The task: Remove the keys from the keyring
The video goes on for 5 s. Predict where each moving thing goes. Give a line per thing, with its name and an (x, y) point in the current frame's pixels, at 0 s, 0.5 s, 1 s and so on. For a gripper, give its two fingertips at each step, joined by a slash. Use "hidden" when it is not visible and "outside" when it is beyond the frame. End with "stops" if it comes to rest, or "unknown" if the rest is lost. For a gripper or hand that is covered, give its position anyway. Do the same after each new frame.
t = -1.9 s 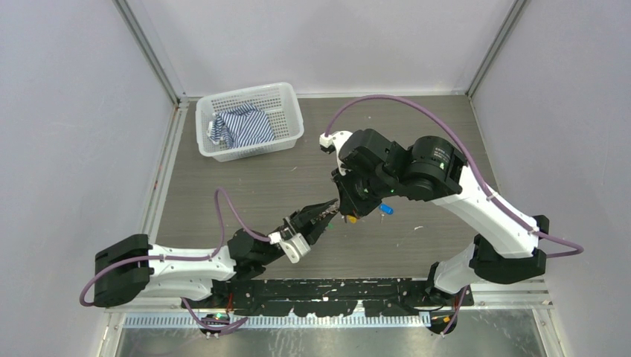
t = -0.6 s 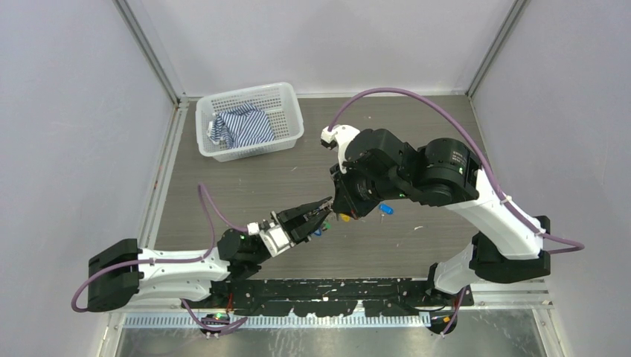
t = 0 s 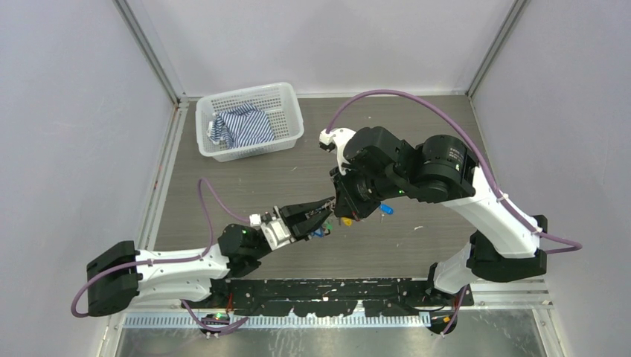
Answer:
robot's right gripper: (339, 212)/(340, 212) (335, 208)/(335, 208) (333, 209)/(334, 209) (336, 216)/(336, 215) (338, 211)/(339, 211) (340, 205)/(340, 204) (341, 201)/(342, 201) (335, 206)/(336, 206) (332, 213)/(332, 212) (337, 208)/(343, 203) (341, 203)/(349, 199)

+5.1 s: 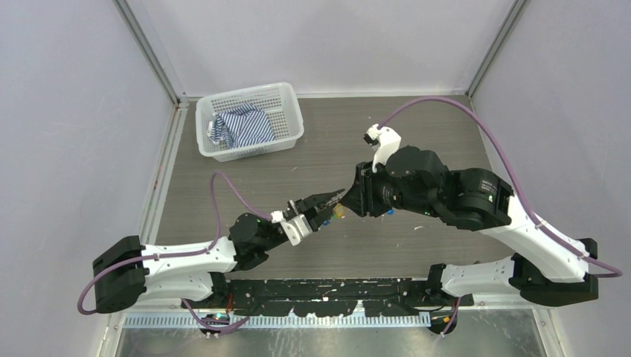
large metal keyring with tagged keys: (330, 203) (338, 202) (343, 196) (345, 196) (343, 198) (341, 201) (345, 196) (348, 192) (349, 193) (349, 193) (350, 188)
robot's left gripper: (345, 191)/(348, 196) (348, 190)/(351, 194) (347, 188)/(350, 192) (347, 187)/(350, 192) (350, 194)/(353, 198) (350, 197)/(352, 202) (346, 189)/(349, 194) (346, 188)/(349, 193) (346, 188)/(349, 193) (347, 189)/(349, 193) (351, 180)/(353, 184)

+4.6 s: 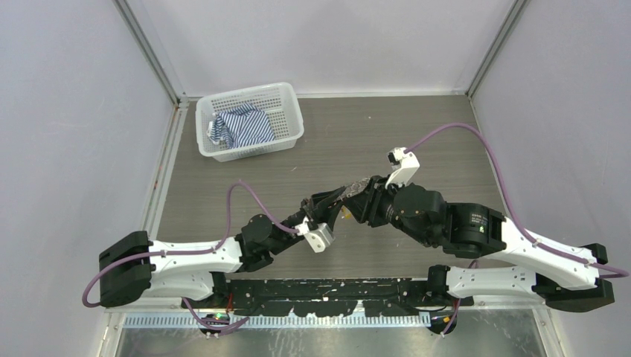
large metal keyring with tagged keys: (349, 193) (350, 186) (351, 179) (351, 175) (349, 183) (346, 192) (344, 185) (346, 176) stops
key with yellow tag: (346, 212) hidden hidden hidden hidden (354, 211) (350, 200) hidden hidden (352, 195) hidden
robot's left gripper: (347, 189)/(350, 193) (352, 178)/(354, 182) (355, 171)/(358, 175) (357, 173)/(359, 177) (355, 174)/(357, 178) (350, 186)/(352, 191) (348, 183)/(350, 188) (348, 173)/(351, 178) stops
robot's right gripper: (345, 201)/(353, 200) (351, 192)/(361, 193) (353, 187)/(358, 188) (360, 187)/(364, 187) (362, 188)/(363, 188) (353, 199)/(353, 198) (349, 202)/(357, 197) (367, 183)/(375, 182) (342, 186)/(350, 186) (350, 185)/(358, 186) (349, 185)/(355, 186)

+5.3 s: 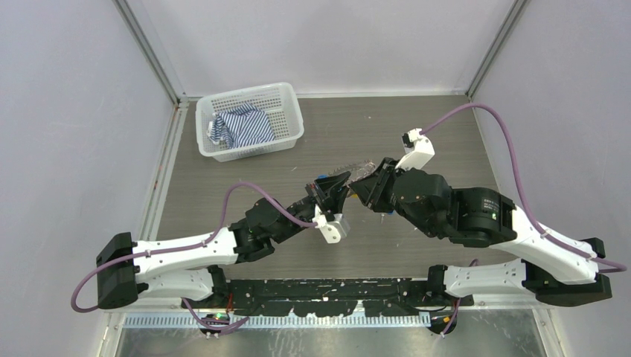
robot's right gripper: (354, 184)/(358, 184) (354, 183)/(358, 183) (355, 183)/(357, 183) (357, 183)/(358, 183) (358, 180)/(362, 180) (352, 178)/(360, 176) (352, 182)/(360, 181) (356, 180)/(360, 180) (357, 180)/(357, 180) (364, 173)/(364, 173) (350, 181)/(357, 180)

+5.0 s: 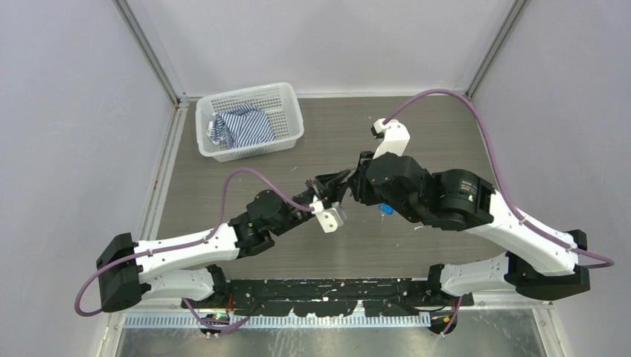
key with yellow tag: hidden (352, 192) (355, 191) (356, 192) hidden (354, 193) (355, 193) (355, 191) (356, 191) (359, 183) (362, 174)
robot's right gripper: (350, 181)/(357, 180) (354, 181)/(359, 181) (357, 179)/(357, 179) (361, 175)/(364, 174) (351, 182)/(358, 181) (354, 183)/(361, 182) (354, 183)/(362, 182) (355, 181)/(361, 179) (358, 179)/(358, 179) (362, 176)/(362, 176) (367, 164)/(367, 164)

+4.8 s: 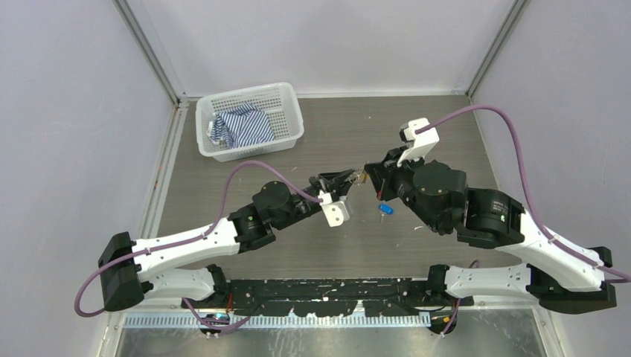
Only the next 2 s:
large metal keyring with tagged keys: (344, 181) (341, 181) (332, 191) (323, 200) (317, 206)
key with yellow tag: (364, 178) (361, 171) (370, 188) (378, 206) (385, 219)
robot's left gripper: (354, 172)/(356, 177) (348, 171)/(350, 175) (325, 184)/(328, 187) (310, 168)/(336, 181) (300, 147)/(330, 156)
robot's right gripper: (368, 165)/(368, 165) (368, 166)/(368, 166) (380, 199)/(380, 199) (369, 192)/(388, 196) (380, 152)/(407, 161)

